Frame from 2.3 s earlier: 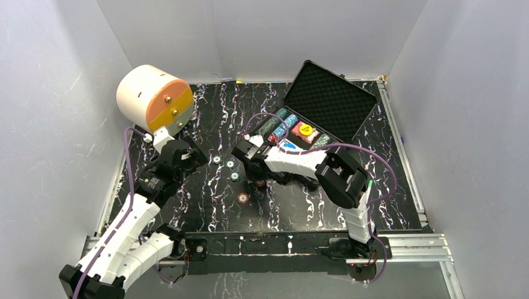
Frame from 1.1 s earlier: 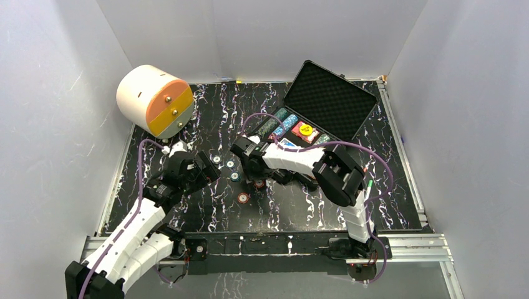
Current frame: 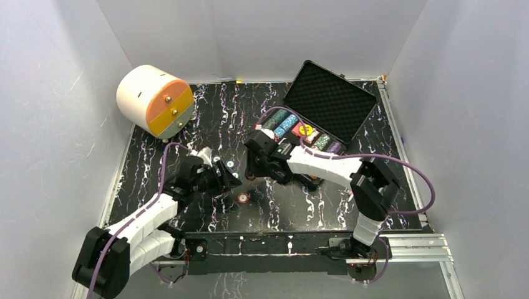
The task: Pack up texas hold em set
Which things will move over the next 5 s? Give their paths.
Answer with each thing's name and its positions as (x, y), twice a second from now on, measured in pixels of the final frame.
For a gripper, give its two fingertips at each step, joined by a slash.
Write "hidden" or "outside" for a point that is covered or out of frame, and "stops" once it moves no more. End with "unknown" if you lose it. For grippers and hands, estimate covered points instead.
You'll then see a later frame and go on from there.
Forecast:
orange poker chip: (250, 177) (248, 177) (247, 177) (245, 169) (250, 163) (254, 162) (283, 169) hidden hidden hidden hidden
robot's left gripper: (232, 188)/(241, 183) (241, 186)/(248, 182) (244, 181)/(244, 180) (244, 173)/(244, 173) (253, 167)/(253, 167) (251, 169)/(254, 172) (226, 164)/(239, 164) (222, 166)/(236, 165) stops
robot's right gripper: (247, 174)/(257, 174) (241, 176)/(250, 179) (239, 175)/(247, 179) (245, 162)/(260, 165) (251, 164)/(254, 160) (254, 165)/(255, 164) (291, 171)/(292, 170) (312, 173)/(313, 172) (311, 172)/(312, 172) (310, 176)/(310, 175) (313, 173)/(314, 172)

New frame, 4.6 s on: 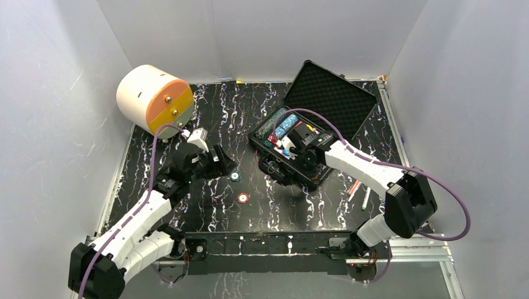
orange poker chip: (243, 198) (243, 198) (243, 198) (243, 198) (243, 198) (243, 198) (243, 198) (243, 198) (243, 198) (243, 198) (252, 191)
robot's left gripper: (221, 166)/(236, 164) (221, 166)/(236, 164) (221, 166)/(236, 164) (221, 167)/(236, 165) (213, 169)/(230, 164) (178, 161)/(200, 148) (169, 159)/(192, 145) (171, 160)/(193, 147) (172, 161)/(195, 148) (174, 163)/(197, 150) (196, 174)/(217, 165)
robot's right gripper: (310, 176)/(310, 175) (313, 173)/(314, 172) (316, 170)/(317, 170) (316, 171)/(319, 167) (302, 163)/(311, 156) (240, 191)/(254, 179) (234, 196)/(245, 189) (237, 201)/(248, 192) (237, 201)/(247, 193) (237, 198)/(246, 192) (252, 185)/(261, 182)

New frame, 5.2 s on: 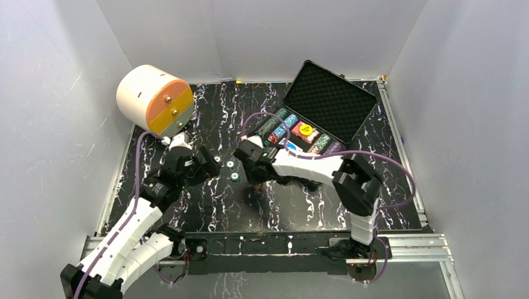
orange poker chip: (258, 186) (259, 171) (256, 169) (255, 165) (258, 162) (262, 169) hidden hidden hidden hidden hidden
robot's left gripper: (200, 174)/(220, 166) (240, 178)/(252, 178) (250, 171)/(253, 170) (252, 163)/(252, 163) (259, 166)/(259, 166) (260, 170)/(260, 170) (240, 157)/(253, 162) (220, 157)/(238, 157) (219, 157)/(237, 157) (217, 158)/(236, 157) (191, 146)/(213, 139)
robot's right gripper: (253, 183)/(262, 179) (255, 165)/(265, 167) (249, 165)/(258, 169) (251, 153)/(266, 157) (257, 159)/(258, 157) (261, 166)/(261, 166) (275, 156)/(275, 156) (311, 169)/(311, 169) (315, 175)/(319, 170) (308, 164)/(320, 156) (264, 164)/(279, 156)

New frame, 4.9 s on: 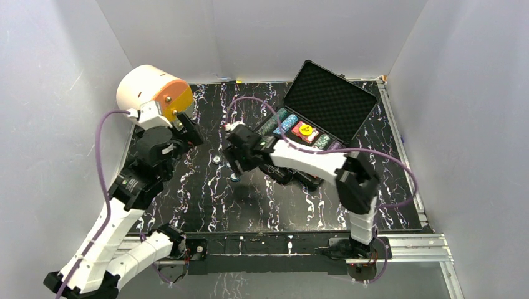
robot's left gripper: (173, 134)/(197, 125) (162, 136)/(187, 126) (164, 140)/(190, 130) (165, 142)/(191, 132) (166, 142)/(191, 132) (166, 142)/(191, 132) (168, 145)/(193, 135) (191, 173)/(213, 163) (224, 173)/(240, 169) (234, 163)/(238, 162) (235, 160)/(236, 160)
robot's right gripper: (236, 171)/(254, 161) (224, 171)/(240, 163) (231, 174)/(241, 170) (230, 178)/(243, 171) (233, 180)/(245, 174) (232, 179)/(242, 173) (233, 176)/(243, 172) (244, 165)/(255, 163) (238, 160)/(248, 162) (232, 158)/(241, 162) (230, 154)/(245, 160)

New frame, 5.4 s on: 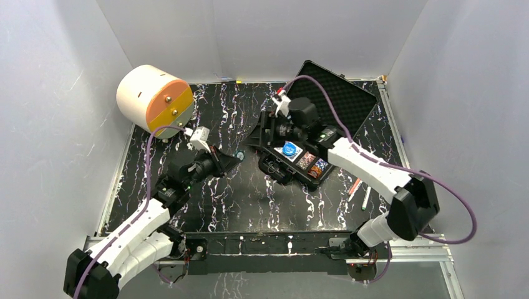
robot's left gripper: (239, 159)/(239, 159) (250, 163)/(250, 163) (247, 160)/(251, 165) (214, 151)/(233, 153) (205, 154)/(226, 153) (205, 155)/(225, 154) (205, 155)/(225, 154) (204, 156)/(224, 154) (195, 155)/(217, 151) (169, 144)/(192, 134) (167, 146)/(191, 136)
robot's right gripper: (243, 142)/(256, 142) (249, 157)/(250, 154) (251, 159)/(251, 159) (262, 142)/(262, 142) (260, 137)/(260, 137) (262, 137)/(262, 137) (267, 134)/(267, 134) (266, 139)/(271, 134) (257, 139)/(267, 132) (225, 161)/(238, 151) (224, 163)/(236, 155)

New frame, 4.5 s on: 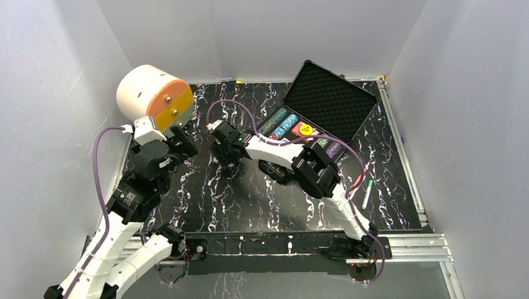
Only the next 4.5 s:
light blue poker chip: (230, 164) hidden hidden hidden hidden hidden hidden (229, 161) (238, 162) (246, 165)
robot's left gripper: (168, 146)/(191, 136) (168, 147)/(192, 137) (170, 149)/(194, 139) (174, 153)/(197, 143) (204, 188)/(223, 180) (223, 179)/(237, 174) (232, 168)/(235, 167) (231, 167)/(231, 167) (244, 162)/(244, 162) (249, 170)/(249, 170)
robot's right gripper: (224, 163)/(236, 154) (227, 165)/(235, 159) (228, 168)/(237, 160) (231, 167)/(238, 162) (237, 170)/(247, 167) (233, 164)/(242, 167) (227, 161)/(235, 166) (227, 159)/(240, 164) (241, 153)/(247, 144) (247, 164)/(247, 163)

